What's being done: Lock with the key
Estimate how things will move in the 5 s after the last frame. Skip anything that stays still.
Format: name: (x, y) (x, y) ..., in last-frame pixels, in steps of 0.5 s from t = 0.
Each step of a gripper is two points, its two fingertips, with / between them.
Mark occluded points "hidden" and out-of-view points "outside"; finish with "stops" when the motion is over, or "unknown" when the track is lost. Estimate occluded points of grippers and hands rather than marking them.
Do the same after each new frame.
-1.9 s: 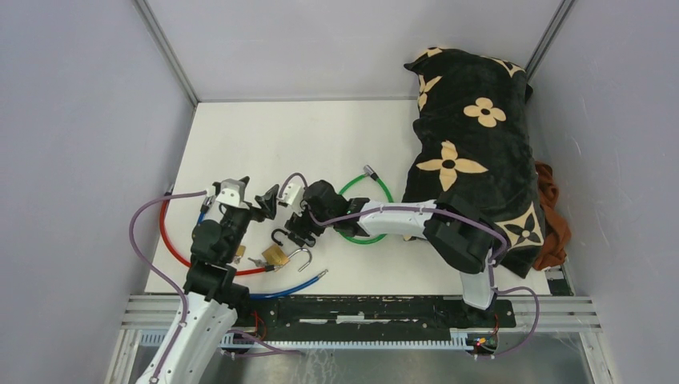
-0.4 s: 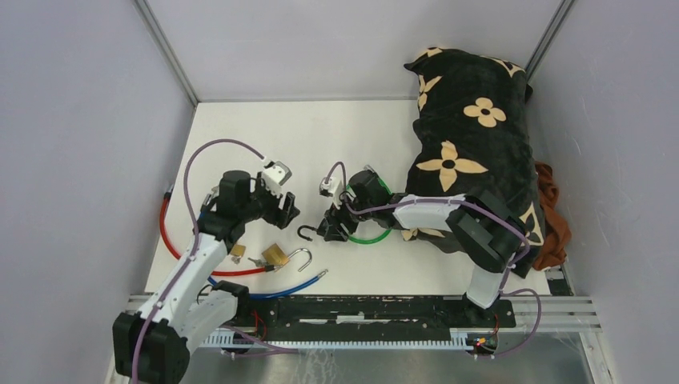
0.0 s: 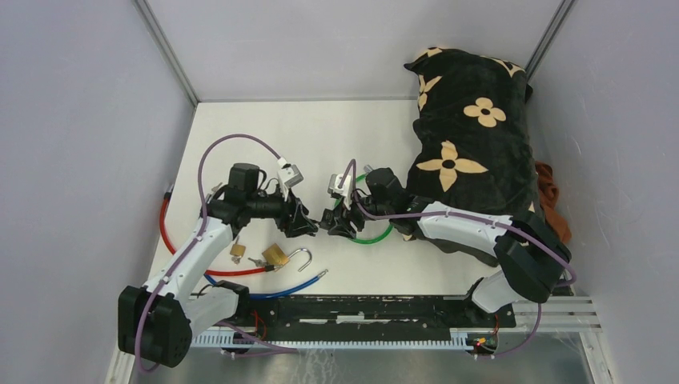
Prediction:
black padlock: (324, 225) (324, 225) (325, 229) (325, 235) (326, 242) (321, 239) (324, 239) (331, 224) (336, 213) stops
robot's left gripper: (309, 213)/(317, 228) (308, 217)/(315, 234) (313, 229)/(313, 229) (314, 232)/(314, 232) (315, 235)/(315, 235) (313, 232)/(314, 241) (315, 238)/(315, 242) (318, 228)/(318, 228) (324, 216)/(324, 216) (325, 217)/(326, 220) (321, 210)/(325, 220)
robot's right gripper: (329, 230)/(333, 212) (331, 230)/(335, 212) (332, 234)/(334, 216) (330, 247)/(328, 215) (325, 254)/(326, 231) (323, 246)/(323, 238) (327, 246)/(326, 237) (333, 240)/(330, 218) (334, 227)/(333, 203) (333, 220)/(332, 209) (337, 218)/(336, 208)

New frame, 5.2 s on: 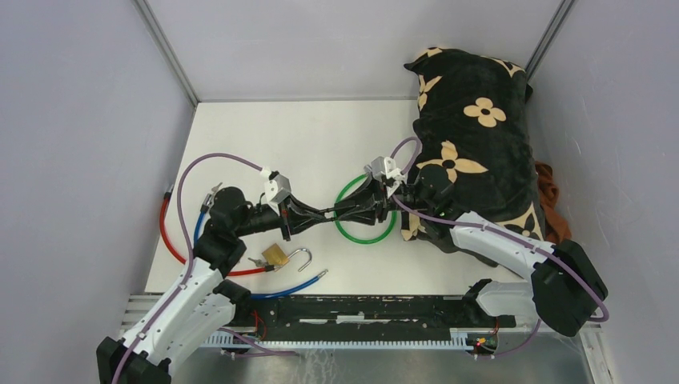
black padlock: (336, 213) (338, 210) (339, 206) (337, 200) (335, 194) (334, 190) (332, 186) (334, 191) (339, 198) (337, 197) (335, 194)
black-headed key: (358, 209) (359, 206) (360, 202) (358, 196) (357, 190) (355, 185) (353, 182) (356, 185) stops
robot's left gripper: (325, 215)/(325, 215) (331, 212)/(331, 212) (334, 207)/(334, 207) (334, 199)/(334, 199) (332, 195)/(332, 195) (331, 191)/(331, 191) (329, 187)/(329, 187) (330, 189)/(330, 189) (342, 204)/(342, 204) (339, 202)/(339, 202) (336, 194)/(336, 194)
robot's right gripper: (338, 216)/(337, 205) (340, 214)/(339, 203) (337, 208)/(337, 197) (333, 201)/(334, 190) (330, 198)/(331, 187) (328, 194)/(328, 184) (325, 190)/(325, 179) (328, 192)/(328, 181) (337, 201)/(335, 188) (334, 200)/(331, 187) (330, 194)/(327, 182)

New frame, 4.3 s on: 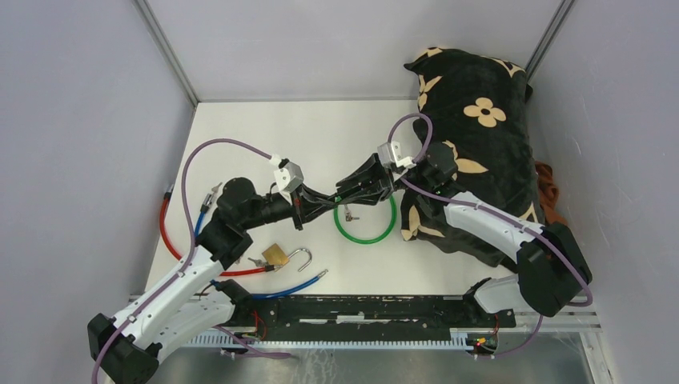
black padlock: (337, 198) (335, 195) (334, 192) (334, 187) (334, 181) (335, 175) (335, 178) (336, 187) (341, 221) (339, 229) (339, 230)
black-headed key: (359, 191) (357, 189) (356, 186) (356, 182) (357, 178) (359, 173) (359, 174) (359, 183) (361, 216) (360, 225) (362, 222)
robot's left gripper: (341, 204)/(341, 204) (337, 196)/(337, 196) (335, 195)/(335, 195) (333, 185)/(333, 185) (334, 179)/(334, 179) (334, 179)/(334, 179) (337, 178)/(337, 178) (333, 189)/(333, 189) (334, 228)/(334, 228) stops
robot's right gripper: (336, 202)/(333, 189) (331, 196)/(328, 183) (329, 196)/(327, 183) (326, 191)/(325, 177) (325, 185)/(325, 170) (324, 186)/(324, 170) (322, 185)/(321, 169) (324, 195)/(322, 179) (346, 236)/(339, 201) (359, 230)/(357, 224) (357, 227)/(357, 227)

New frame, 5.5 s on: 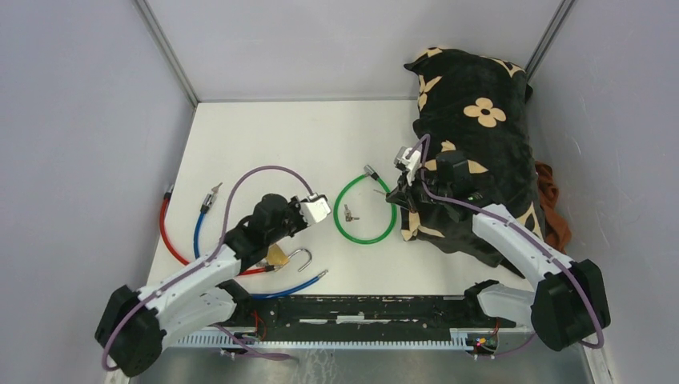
black-headed key: (384, 194) (358, 197) (342, 200) (327, 188) (325, 195) hidden (325, 195) (325, 195) hidden hidden hidden
large brass padlock: (283, 256) (283, 256) (283, 256) (283, 256) (283, 256) (283, 256) (283, 256) (283, 257) (294, 259) (313, 254) (321, 244)
robot's left gripper: (306, 207)/(306, 207) (303, 196)/(305, 201) (308, 200)/(317, 228) (265, 189)/(293, 198) (259, 197)/(286, 200) (234, 192)/(263, 189) (218, 192)/(248, 184) (217, 186)/(247, 179) (224, 181)/(255, 179) (271, 198)/(283, 217) (307, 235)/(302, 266)
robot's right gripper: (387, 198)/(387, 197) (360, 201)/(360, 201) (338, 203)/(338, 203) (325, 186)/(326, 186) (331, 192)/(337, 189) (301, 251)/(301, 221) (296, 267)/(287, 239) (283, 267)/(271, 244) (289, 266)/(281, 248) (314, 258)/(316, 243) (314, 248)/(317, 235)

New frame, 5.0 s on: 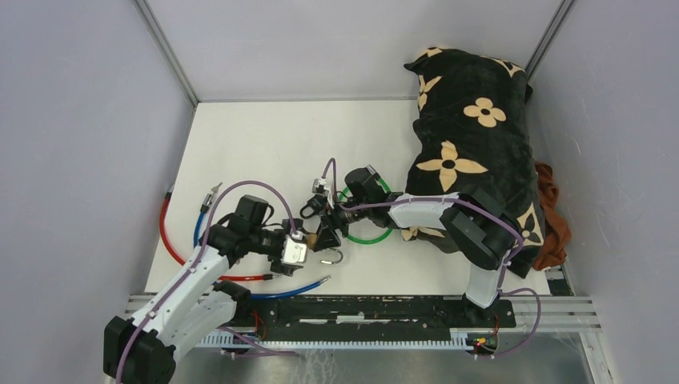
large brass padlock: (320, 244) (320, 242) (322, 235) (329, 226) (332, 222) (325, 228) (325, 228) (328, 222) (338, 198) (348, 180) (350, 177)
robot's left gripper: (308, 235)/(303, 265) (312, 238)/(312, 240) (313, 238)/(313, 241) (323, 226)/(324, 229) (325, 225)/(326, 227) (316, 230)/(317, 232) (316, 229)/(317, 232) (313, 203)/(326, 226) (319, 195)/(327, 213) (335, 194)/(338, 217) (342, 188)/(343, 194)
robot's right gripper: (314, 248)/(316, 234) (313, 243)/(314, 231) (320, 235)/(320, 224) (351, 242)/(352, 222) (354, 251)/(349, 227) (347, 226)/(350, 199) (334, 229)/(334, 227) (337, 231)/(337, 230) (339, 211)/(339, 211) (345, 187)/(346, 187) (343, 188)/(343, 189)

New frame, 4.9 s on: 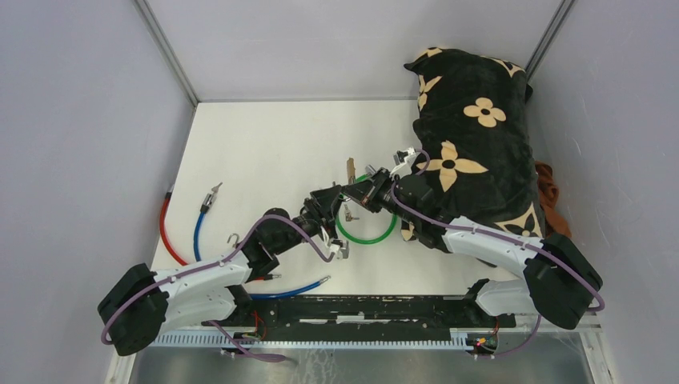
large brass padlock: (350, 177) (353, 177) (354, 177) (353, 177) (352, 189) (344, 213) (345, 217) (347, 212) (348, 205) (348, 206) (349, 211)
robot's left gripper: (342, 187)/(343, 195) (343, 192)/(343, 192) (339, 188)/(340, 190) (342, 187)/(342, 187) (345, 192)/(345, 192) (335, 218)/(335, 218) (332, 213)/(332, 213) (333, 208)/(333, 208) (334, 206)/(334, 206) (333, 206)/(338, 211) (332, 205)/(340, 212)
robot's right gripper: (342, 188)/(343, 188) (344, 189)/(344, 190) (344, 188)/(344, 188) (343, 188)/(343, 189) (347, 192)/(350, 198) (344, 210)/(349, 218) (346, 203)/(355, 184) (354, 232)/(365, 206) (349, 211)/(351, 208) (367, 206)/(370, 202) (359, 210)/(361, 205)

